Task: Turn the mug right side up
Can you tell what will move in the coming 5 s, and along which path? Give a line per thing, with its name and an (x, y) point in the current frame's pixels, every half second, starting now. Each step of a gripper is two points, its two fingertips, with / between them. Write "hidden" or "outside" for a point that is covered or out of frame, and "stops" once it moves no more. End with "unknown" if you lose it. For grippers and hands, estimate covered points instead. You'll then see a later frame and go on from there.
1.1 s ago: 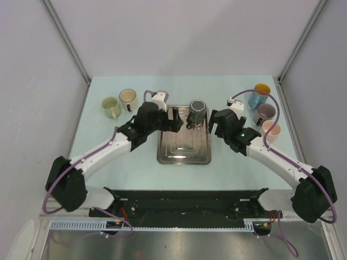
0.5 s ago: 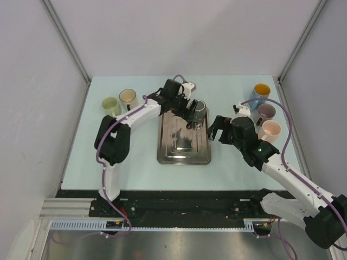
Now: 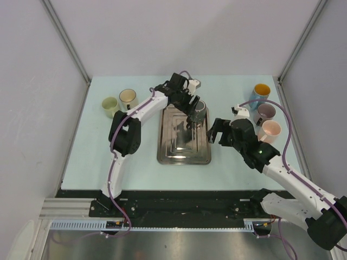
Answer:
dark grey mug: (197, 112) (197, 112) (198, 112) (199, 112) (199, 115) (194, 120) (194, 118) (194, 111) (194, 107) (198, 111) (198, 110)
robot's left gripper: (184, 108)/(194, 114) (187, 113)/(195, 119) (189, 112)/(195, 117) (192, 115)/(193, 116) (192, 119)/(192, 119) (185, 126)/(185, 127) (186, 131)/(186, 132) (187, 120)/(187, 119) (190, 119)/(190, 119) (194, 124)/(194, 124) (194, 123)/(194, 123)
robot's right gripper: (208, 133)/(225, 134) (209, 134)/(227, 136) (210, 135)/(228, 137) (210, 136)/(228, 138) (209, 136)/(227, 138) (208, 137)/(226, 139) (204, 138)/(221, 138) (205, 139)/(215, 138) (196, 135)/(202, 135) (194, 128)/(198, 127) (193, 128)/(195, 128)

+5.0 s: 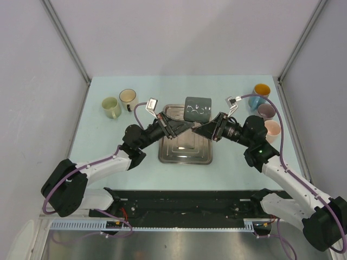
dark grey mug: (198, 110) (195, 108) (197, 111) (201, 111) (217, 92) (231, 97) stops
robot's left gripper: (194, 124)/(194, 124) (193, 122)/(193, 122) (194, 124)/(194, 124) (189, 124)/(190, 124) (159, 124)/(166, 123) (148, 137)/(157, 134) (148, 142)/(157, 139) (149, 144)/(159, 141) (148, 145)/(159, 142) (148, 146)/(159, 143) (142, 149)/(156, 145)
robot's right gripper: (193, 128)/(195, 128) (194, 127)/(194, 127) (196, 130)/(197, 129) (199, 130)/(200, 130) (215, 110)/(217, 110) (230, 109)/(232, 109) (229, 104)/(231, 104) (230, 106)/(232, 107) (228, 106)/(233, 107) (226, 107)/(238, 109) (202, 118)/(219, 117)

